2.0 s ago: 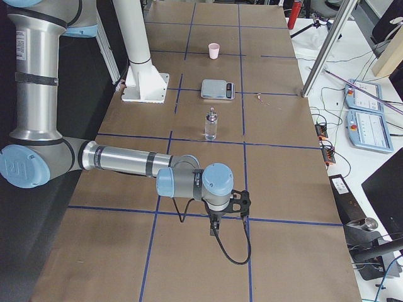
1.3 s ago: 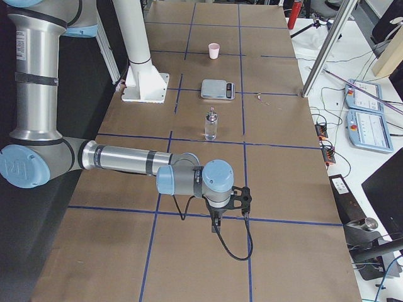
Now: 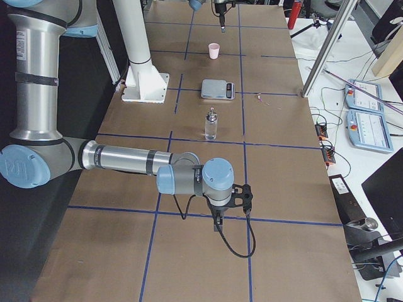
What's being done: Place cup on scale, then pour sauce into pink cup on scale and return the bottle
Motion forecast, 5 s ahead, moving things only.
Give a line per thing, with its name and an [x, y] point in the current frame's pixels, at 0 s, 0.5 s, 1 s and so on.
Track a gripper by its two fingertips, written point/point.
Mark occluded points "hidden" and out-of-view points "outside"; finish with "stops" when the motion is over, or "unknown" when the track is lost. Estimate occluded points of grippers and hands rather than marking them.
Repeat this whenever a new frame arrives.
pink cup: [214, 51] [214, 51] [214, 51] [214, 51] [214, 51] [214, 52] [216, 54] [217, 56] [216, 64] [215, 75] [214, 79]
robot's left gripper: [223, 29]/[223, 33] [218, 36]/[218, 41] [215, 38]/[215, 44] [213, 41]/[212, 46] [214, 44]/[213, 49] [214, 48]/[214, 48] [213, 46]/[213, 46] [216, 49]/[216, 49] [213, 62]/[213, 62] [212, 71]/[212, 71] [211, 75]/[211, 75]
robot's right gripper: [219, 202]/[218, 225] [219, 202]/[219, 225] [219, 202]/[218, 225] [219, 202]/[218, 225] [219, 202]/[218, 225] [219, 202]/[218, 225] [219, 202]/[219, 225] [220, 201]/[219, 224] [225, 197]/[226, 219] stops

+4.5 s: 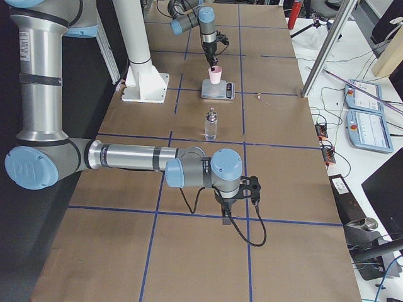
robot's left gripper: [212, 71]/[212, 71] [211, 75]/[211, 75] [208, 73]/[211, 76] [206, 60]/[211, 65] [216, 46]/[222, 51] [222, 36]/[227, 41] [229, 22]/[232, 27] [234, 13]/[233, 20] [237, 5]/[233, 14] [239, 3]/[234, 11] [239, 2]/[235, 11]
robot's right gripper: [226, 196]/[226, 219] [225, 196]/[225, 219] [225, 193]/[226, 216] [225, 176]/[227, 198] [210, 136]/[209, 155] [200, 107]/[197, 125] [198, 104]/[195, 119] [195, 107]/[191, 120] [201, 113]/[199, 125] [203, 121]/[203, 133] [205, 122]/[204, 134]

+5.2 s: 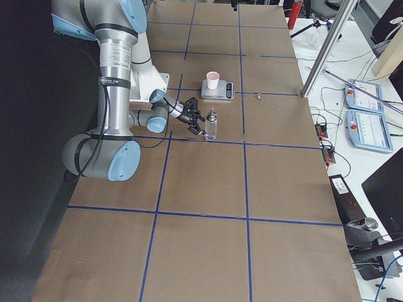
clear glass sauce bottle with metal spout: [211, 126] [211, 126] [211, 126] [212, 126] [213, 125] [215, 120] [218, 109] [220, 99] [218, 93] [217, 87] [218, 86]
robot's left gripper: [240, 2]/[235, 11] [240, 2]/[236, 11] [240, 1]/[236, 10] outside/[237, 8] outside/[237, 8] outside/[237, 8] outside/[237, 8] outside/[233, 4] outside/[227, 4] stops
robot's right gripper: [205, 121]/[205, 134] [207, 123]/[207, 135] [211, 123]/[210, 135] [212, 121]/[212, 133] [215, 123]/[215, 135] [219, 122]/[219, 130] [222, 112]/[224, 120] [222, 98]/[225, 104] [224, 91]/[228, 93] [221, 87]/[225, 85] [220, 91]/[224, 87]

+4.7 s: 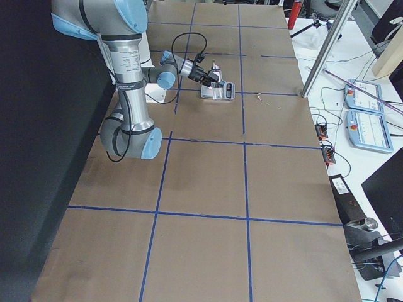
clear glass sauce bottle with metal spout: [217, 84] [219, 87] [221, 90] [223, 87] [225, 84] [224, 79] [223, 80] [221, 82] [219, 84] [217, 82] [214, 80]
robot's right gripper: [220, 87]/[224, 84] [222, 92]/[226, 87] [225, 94]/[228, 86] [227, 91]/[230, 81] [228, 87]/[231, 77] [229, 84]/[231, 73] [228, 85]/[230, 74] [226, 88]/[228, 79] [222, 88]/[225, 81] [220, 82]/[223, 77] [217, 79]/[220, 79]

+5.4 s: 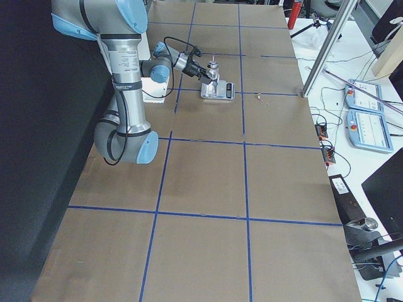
clear glass sauce bottle with metal spout: [212, 78] [212, 93] [212, 107] [212, 115] [212, 121] [212, 127] [212, 128] stops
robot's right gripper: [216, 81]/[217, 85] [215, 92]/[216, 100] [216, 109]/[216, 117] [216, 122]/[215, 130] [216, 127]/[215, 135] [216, 127]/[215, 136] [218, 126]/[217, 134] [218, 127]/[217, 135] [218, 129]/[217, 137] stops

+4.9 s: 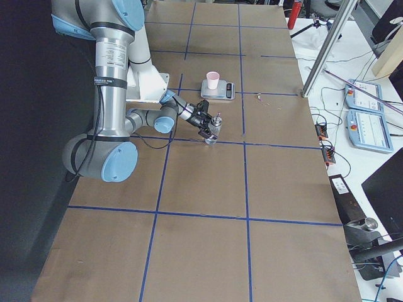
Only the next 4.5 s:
robot's right gripper: [218, 128]/[216, 138] [217, 127]/[215, 139] [214, 127]/[213, 139] [209, 123]/[207, 136] [191, 122]/[189, 134] [179, 108]/[174, 120] [191, 101]/[186, 116] [207, 138]/[209, 157] [206, 185]/[210, 206] [203, 197]/[207, 219]

